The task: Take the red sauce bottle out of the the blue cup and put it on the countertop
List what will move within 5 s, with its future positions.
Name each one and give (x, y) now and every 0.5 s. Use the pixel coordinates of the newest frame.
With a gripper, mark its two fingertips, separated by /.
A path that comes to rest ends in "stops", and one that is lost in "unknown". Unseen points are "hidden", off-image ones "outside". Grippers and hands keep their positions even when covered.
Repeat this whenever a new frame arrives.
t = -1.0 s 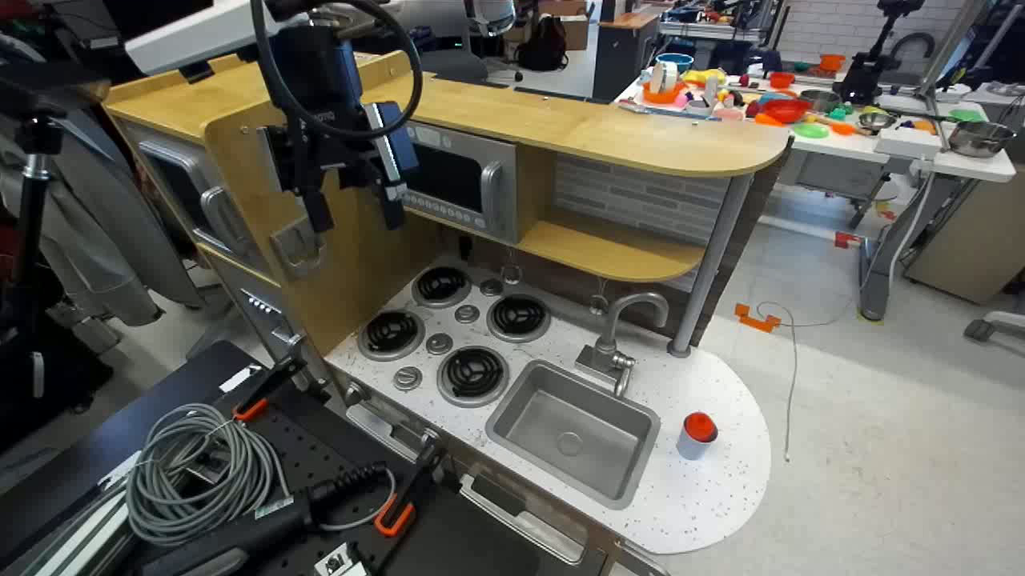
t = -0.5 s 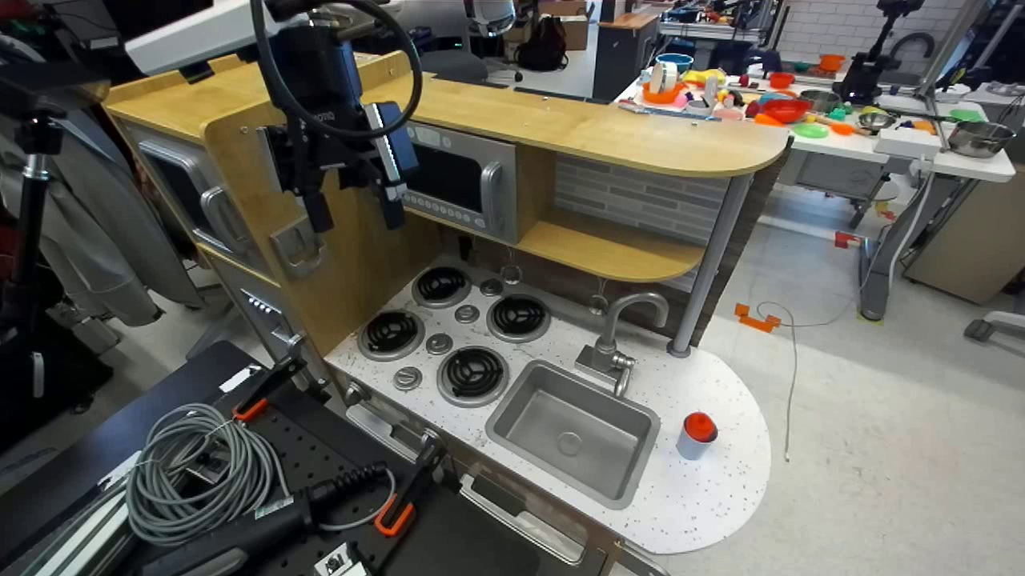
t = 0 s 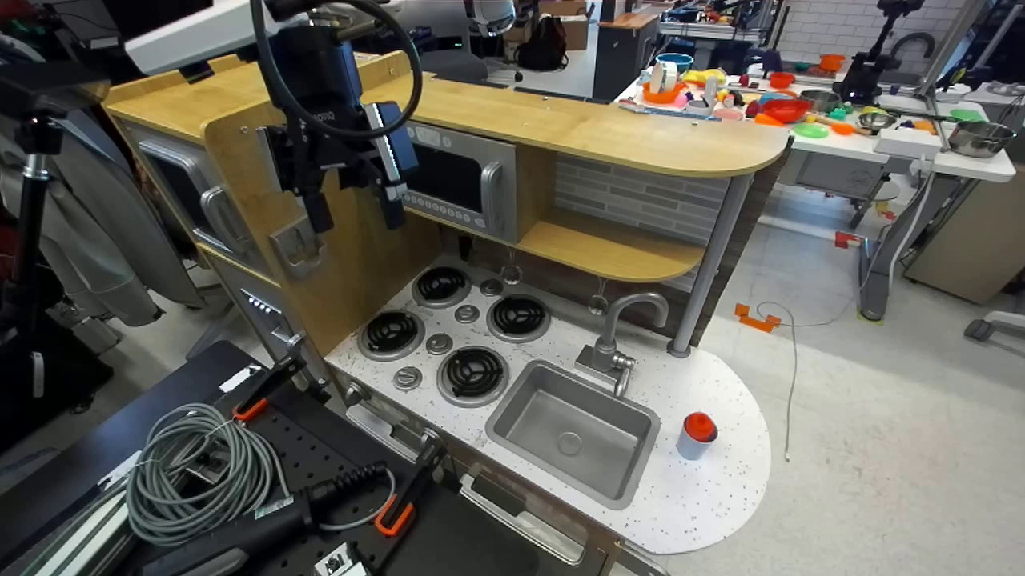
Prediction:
gripper: (398, 226)/(331, 231) (418, 236)/(349, 237) (571, 287)/(495, 267) (664, 353)/(595, 320) (718, 401)/(651, 367) (749, 413)/(679, 385) (740, 413)/(676, 389) (737, 414)/(675, 392) (734, 421)/(671, 398) (742, 433)/(678, 409) (734, 440)/(671, 416)

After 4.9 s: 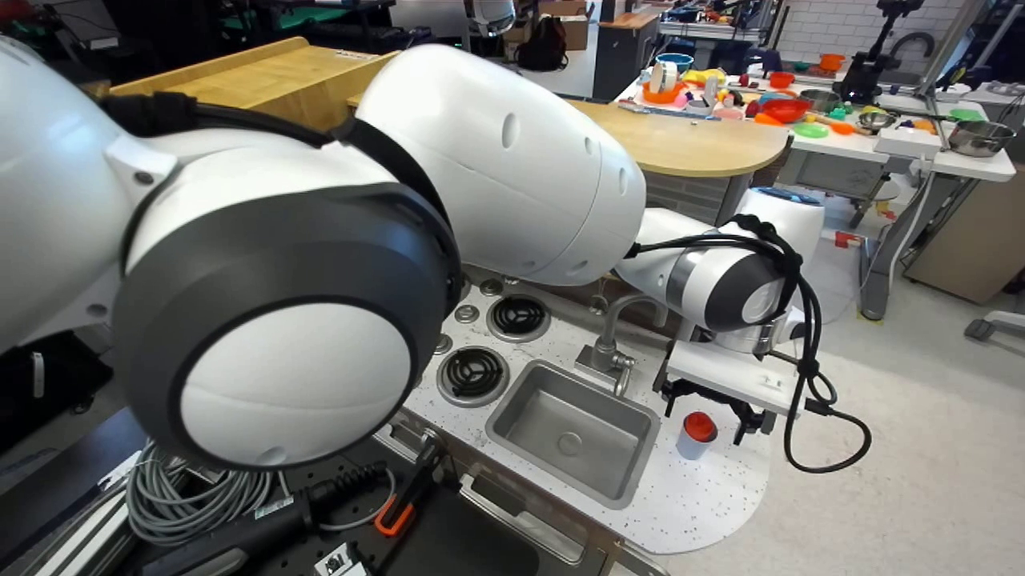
red sauce bottle: (695, 435) (695, 435) (694, 434) (704, 424) (716, 404) (710, 399) (675, 428) (657, 451) (660, 472) (663, 494) (665, 507)
blue cup: (695, 437) (695, 437) (695, 437) (703, 437) (711, 438) (716, 438) (716, 438) (716, 438) hidden hidden hidden
gripper: (735, 440)/(672, 416) (724, 435)/(671, 415) (709, 432)/(684, 423) (734, 418)/(707, 409) (772, 401)/(739, 395) (728, 391)/(696, 384) (694, 417)/(662, 409) (681, 454)/(652, 443) (696, 493)/(667, 480) (680, 509)/(653, 494) (705, 499)/(654, 471)

